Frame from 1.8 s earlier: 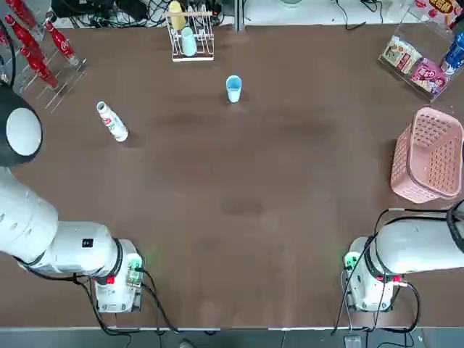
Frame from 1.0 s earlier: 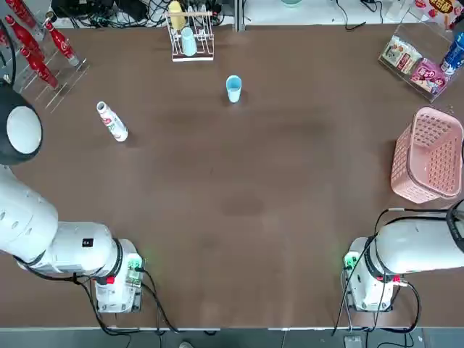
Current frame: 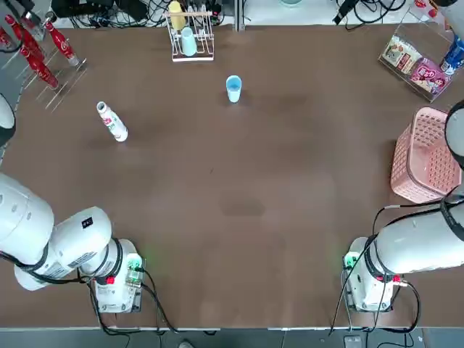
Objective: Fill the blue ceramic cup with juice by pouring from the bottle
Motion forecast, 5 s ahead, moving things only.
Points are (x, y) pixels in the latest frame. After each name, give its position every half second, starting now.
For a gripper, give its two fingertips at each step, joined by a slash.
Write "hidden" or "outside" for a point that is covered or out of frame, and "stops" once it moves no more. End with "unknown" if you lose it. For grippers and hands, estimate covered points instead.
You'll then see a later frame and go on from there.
white juice bottle with pink label: (112, 122) (112, 122) (112, 122) (112, 122) (112, 122) (112, 122) (112, 122) (113, 121) (113, 121) (115, 115) (126, 102)
left gripper: (41, 20)/(34, 28) (54, 44)/(49, 57) (66, 68)/(60, 86) (79, 94)/(73, 114) (95, 106)/(91, 129) (103, 109)/(102, 133) (112, 110)/(110, 134) (118, 112)/(115, 133) (119, 113)/(117, 130) (121, 108)/(119, 123) (131, 94)/(129, 109)
right gripper: (334, 22)/(339, 6) (312, 45)/(316, 26) (291, 65)/(295, 45) (270, 77)/(275, 59) (256, 87)/(262, 69) (250, 93)/(256, 74) (246, 96)/(251, 77) (244, 98)/(248, 79) (242, 99)/(246, 79) (240, 100)/(244, 80) (238, 100)/(241, 81)

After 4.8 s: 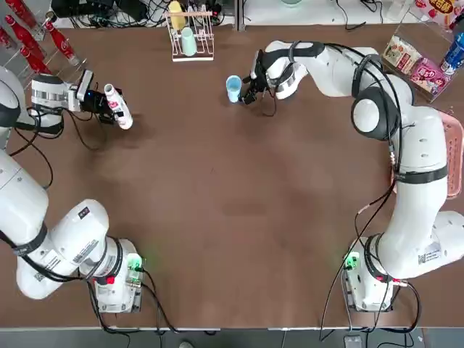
white juice bottle with pink label: (119, 107) (136, 94) (153, 81) (168, 73) (180, 69) (192, 66) (199, 65) (203, 66) (206, 67) stops
left gripper: (124, 99)/(123, 115) (141, 87)/(140, 102) (157, 75)/(157, 89) (172, 66)/(172, 80) (184, 63)/(185, 76) (195, 61)/(197, 73) (202, 60)/(204, 72) (204, 61)/(207, 73) (206, 62)/(210, 74) stops

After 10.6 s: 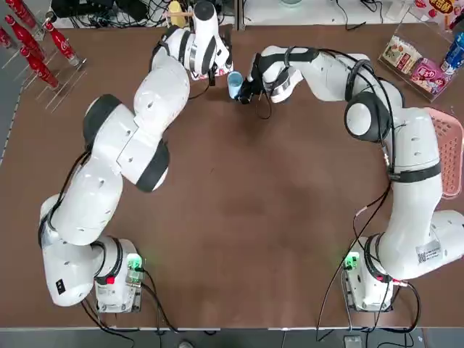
white juice bottle with pink label: (212, 70) (215, 68) (212, 60) (201, 48) (183, 42) (162, 46) (139, 52) (116, 63) (107, 78) (102, 93) (97, 109)
left gripper: (212, 66)/(212, 79) (213, 63)/(217, 76) (210, 56)/(216, 68) (199, 44)/(205, 56) (183, 38)/(188, 50) (164, 41)/(167, 54) (143, 46)/(145, 60) (121, 57)/(122, 71) (112, 72)/(113, 85) (107, 87)/(107, 101) (102, 102)/(101, 116)
right gripper: (234, 98)/(236, 85) (234, 98)/(236, 85) (234, 98)/(236, 85) (235, 100)/(237, 83) (236, 101)/(238, 82) (239, 98)/(243, 79) (256, 84)/(261, 64) (290, 57)/(292, 34) (303, 44)/(305, 22) (312, 33)/(312, 14) (320, 23)/(320, 6)

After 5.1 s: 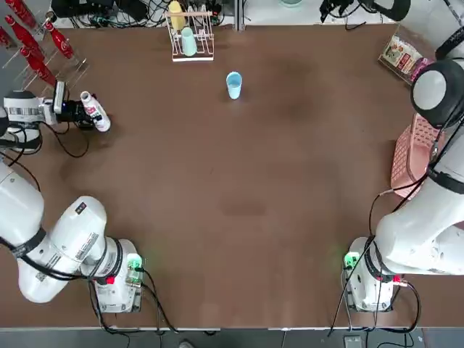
left gripper: (101, 105)/(99, 119) (101, 104)/(100, 119) (104, 102)/(102, 120) (102, 98)/(97, 124) (90, 97)/(92, 123) (86, 98)/(88, 124) (78, 97)/(78, 120) (60, 79)/(57, 103) (69, 42)/(64, 65) (91, 30)/(77, 28) outside

